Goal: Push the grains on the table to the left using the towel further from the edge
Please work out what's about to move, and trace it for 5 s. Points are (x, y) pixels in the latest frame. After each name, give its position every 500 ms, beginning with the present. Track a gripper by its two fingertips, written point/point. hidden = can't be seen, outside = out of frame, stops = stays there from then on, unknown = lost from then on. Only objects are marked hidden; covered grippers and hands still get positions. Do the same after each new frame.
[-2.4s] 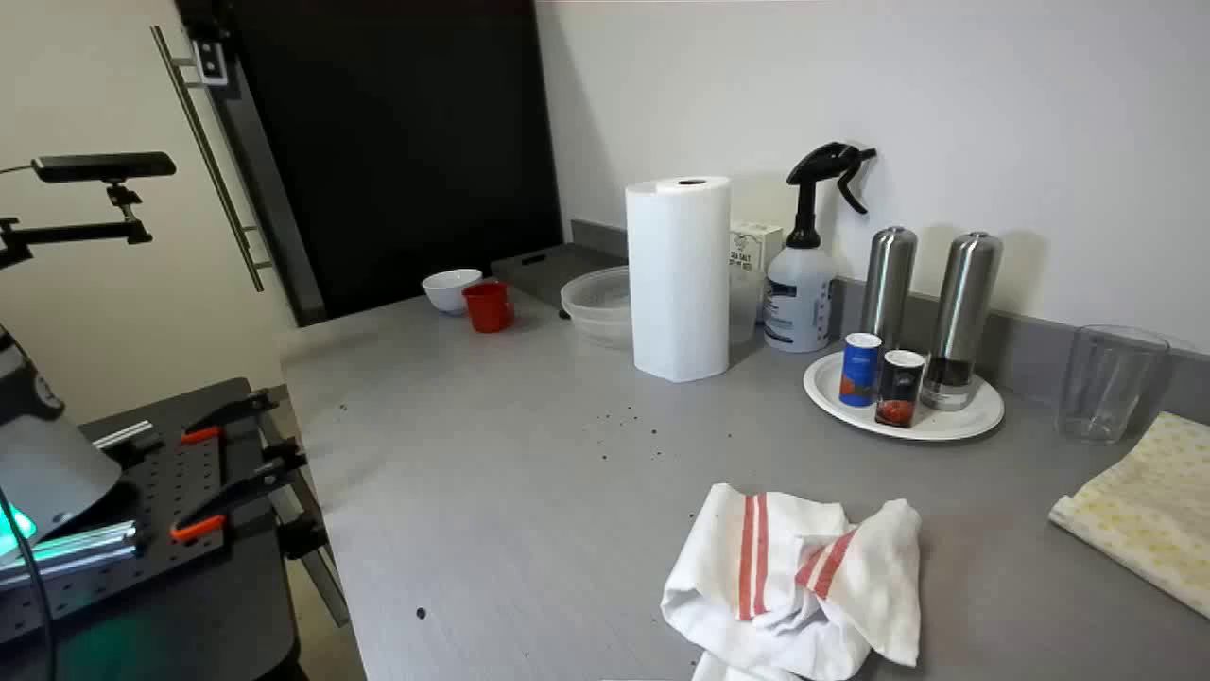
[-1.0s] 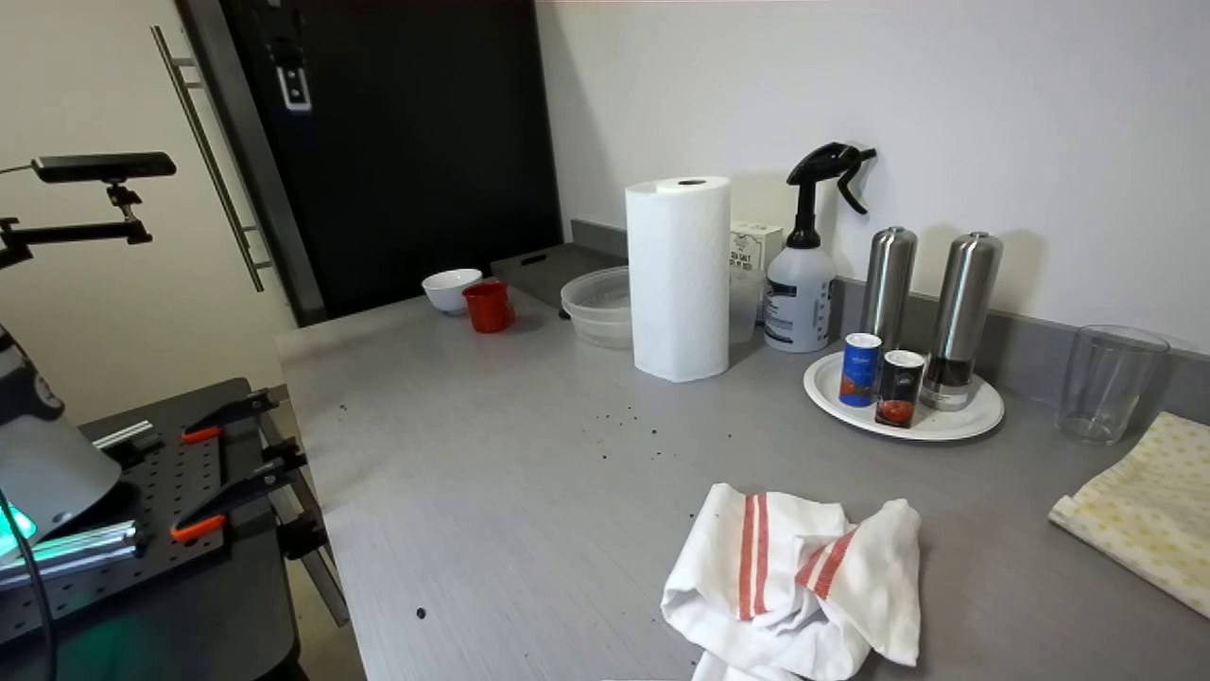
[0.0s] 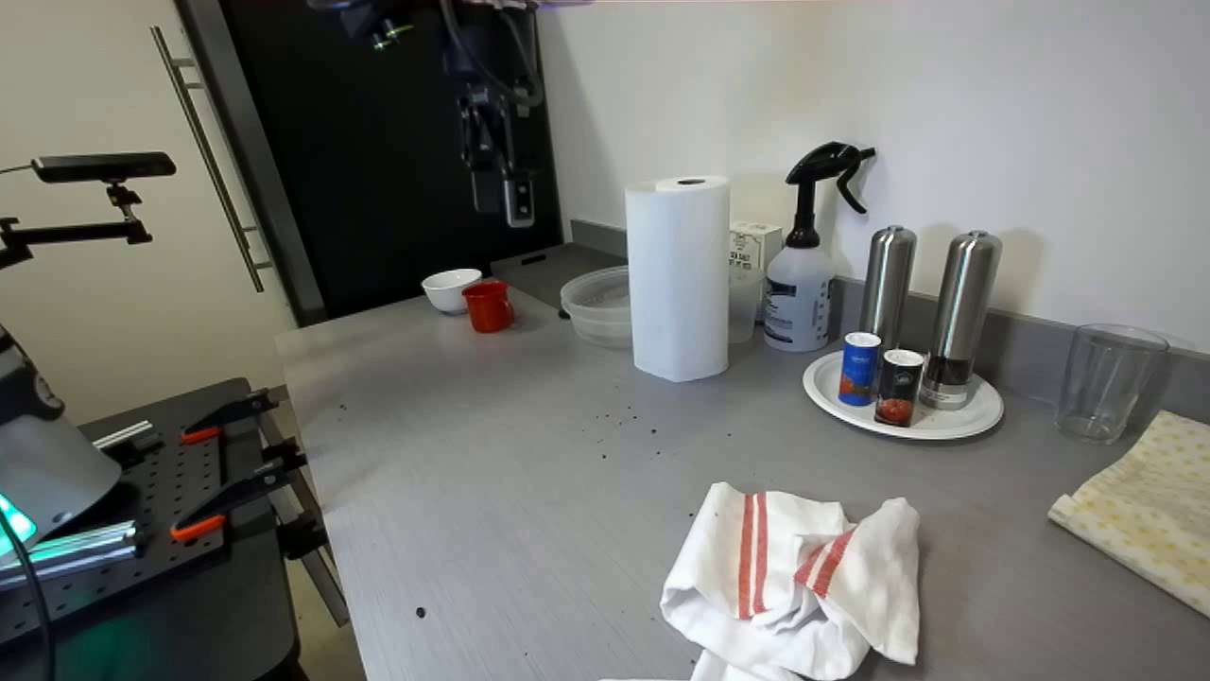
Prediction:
gripper: (519, 225)/(488, 214) (611, 302)/(567, 277) (698, 393)/(645, 353) (752, 427)/(690, 383) (748, 431)/(692, 386) (763, 473)/(711, 422) (806, 550)/(749, 478) (823, 594)/(764, 514) (844, 648)/(781, 556) (854, 653)/(803, 578) (817, 619)/(805, 600)

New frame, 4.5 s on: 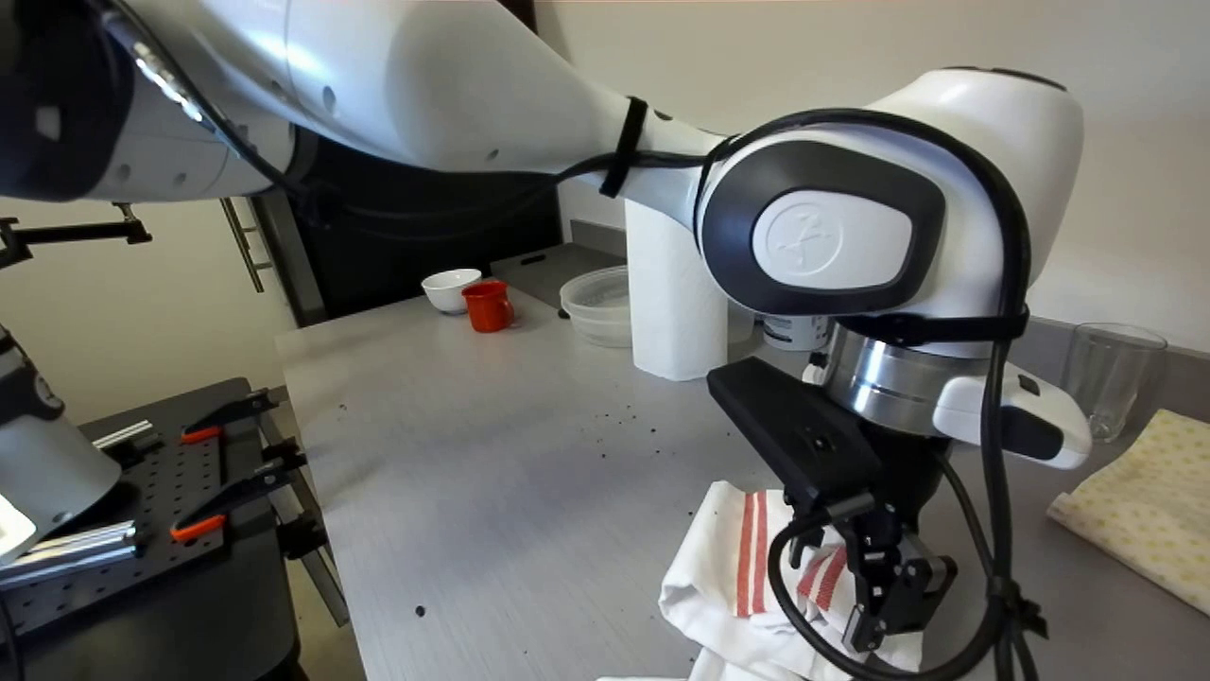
white towel with red stripes: (794, 577) (784, 567) (781, 535) (755, 489) (730, 443) (715, 433) (684, 433) (635, 424) (549, 405) (517, 389) (521, 376)
gripper: (857, 655)/(803, 576) (819, 622)/(804, 600) (804, 582)/(795, 568) (785, 531)/(776, 519) (758, 472)/(750, 464) (740, 460)/(732, 452) (709, 461)/(702, 453) (650, 449)/(645, 441) (555, 425)/(552, 418) (522, 399)/(518, 394) (522, 378)/(517, 372)

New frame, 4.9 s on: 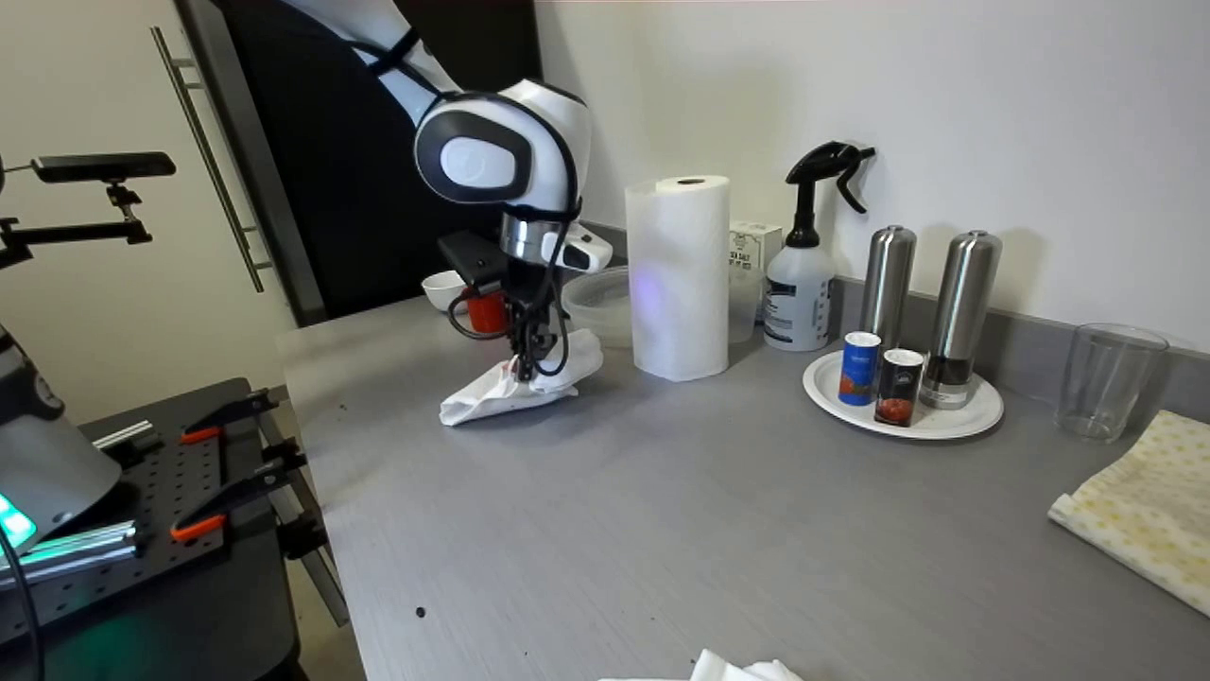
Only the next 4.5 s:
white towel with red stripes: (524, 378) (500, 358) (486, 334) (487, 319) (520, 316) (610, 328) (706, 379) (785, 446) (809, 543) (809, 570)
gripper: (524, 383)/(520, 377) (495, 343)/(489, 338) (480, 309)/(474, 305) (475, 290)/(468, 288) (511, 287)/(505, 283) (596, 301)/(591, 295) (682, 358)/(678, 346) (760, 436)/(756, 422) (796, 495)/(791, 464) (822, 501)/(807, 431)

